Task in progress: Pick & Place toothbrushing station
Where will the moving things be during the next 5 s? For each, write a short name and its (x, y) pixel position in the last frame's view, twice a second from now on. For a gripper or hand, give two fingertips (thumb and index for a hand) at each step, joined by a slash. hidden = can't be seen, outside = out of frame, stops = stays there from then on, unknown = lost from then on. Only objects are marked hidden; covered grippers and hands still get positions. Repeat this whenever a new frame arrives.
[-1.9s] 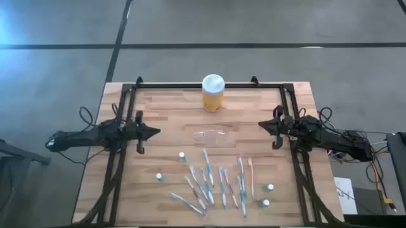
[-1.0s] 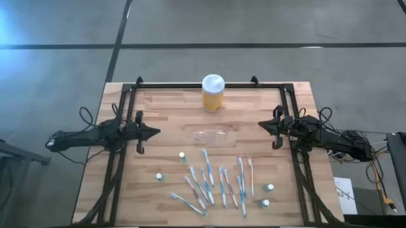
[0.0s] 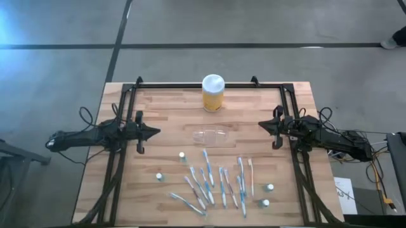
hand on the left: outside outside outside outside outside outside (236, 6)/(232, 10) (207, 5)/(203, 7) (166, 8)/(161, 10) (127, 13)/(122, 15) (85, 9)/(79, 10)
hand on the right: outside outside outside outside outside outside (237, 6)/(233, 10) (209, 5)/(206, 9) (166, 10)/(163, 13) (125, 16)/(122, 21) (82, 11)/(78, 16)
robot's left gripper: (160, 131)/(160, 131) (160, 131)/(160, 131) (160, 131)/(160, 131) (160, 131)/(160, 131) (160, 131)/(160, 131) (160, 131)/(160, 131) (160, 131)/(160, 131) (160, 131)/(160, 131) (160, 131)/(160, 131) (151, 119)/(151, 120) (160, 127)/(160, 127)

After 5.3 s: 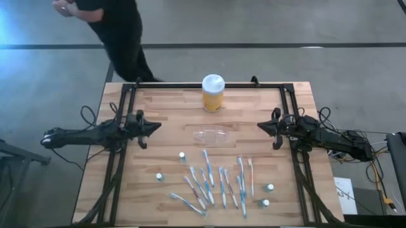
hand on the right: (57, 3)/(53, 6) (11, 10)/(9, 14) outside outside outside outside outside outside outside outside outside
robot's left gripper: (162, 125)/(162, 125) (152, 110)/(152, 110) (159, 124)/(159, 124) (159, 124)/(159, 124) (174, 130)/(174, 136) (184, 147)/(180, 153) (186, 151)/(182, 157) (187, 153)/(182, 158) (187, 154)/(182, 158) (186, 155)/(183, 158) (181, 146)/(179, 150)

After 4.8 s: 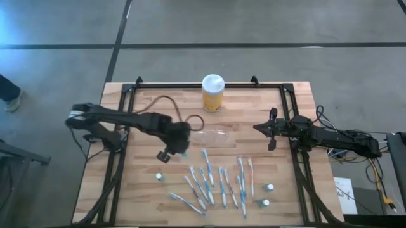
small teal bottle with white cap: (184, 153) (179, 153) (174, 134) (171, 123) (174, 120) (180, 119) (188, 119) (199, 123) (209, 125) hidden hidden
robot's left gripper: (184, 148)/(181, 152) (175, 147)/(173, 152) (168, 130)/(168, 134) (163, 120)/(164, 124) (164, 118)/(165, 122) (170, 115)/(171, 119) (188, 113)/(188, 118) (205, 119)/(204, 123) (207, 122)/(207, 126) (208, 124)/(208, 128) (208, 126)/(208, 130)

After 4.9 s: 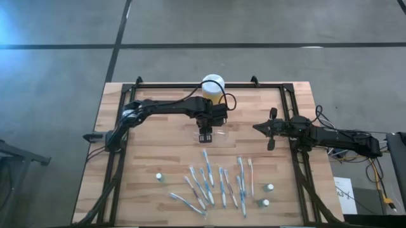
robot's left gripper: (208, 126)/(208, 130) (209, 126)/(209, 130) (209, 127)/(209, 131) (208, 126)/(208, 132) (209, 125)/(209, 131) (202, 117)/(202, 124) (179, 112)/(179, 113) (167, 134)/(167, 134) (158, 132)/(158, 132) (158, 135)/(158, 135) (159, 141)/(159, 141)

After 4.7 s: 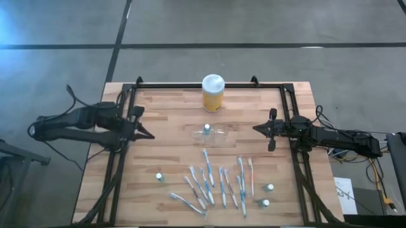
robot's left gripper: (158, 138)/(158, 139) (161, 147)/(160, 148) (167, 156)/(165, 158) (170, 164)/(163, 169) (164, 170)/(156, 173) (164, 177)/(155, 181) (166, 176)/(157, 180) (167, 177)/(158, 180) stops

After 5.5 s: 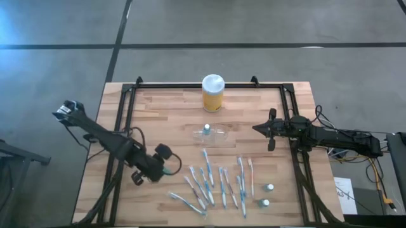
small teal bottle with white cap: (165, 170) (168, 162) (177, 151) (192, 141) (207, 131) hidden hidden hidden hidden hidden hidden
robot's left gripper: (165, 169)/(161, 172) (163, 157)/(161, 161) (173, 146)/(172, 151) (187, 136)/(187, 140) (206, 126)/(206, 130) (207, 124)/(208, 128) (208, 126)/(209, 130) (207, 128)/(208, 132) stops

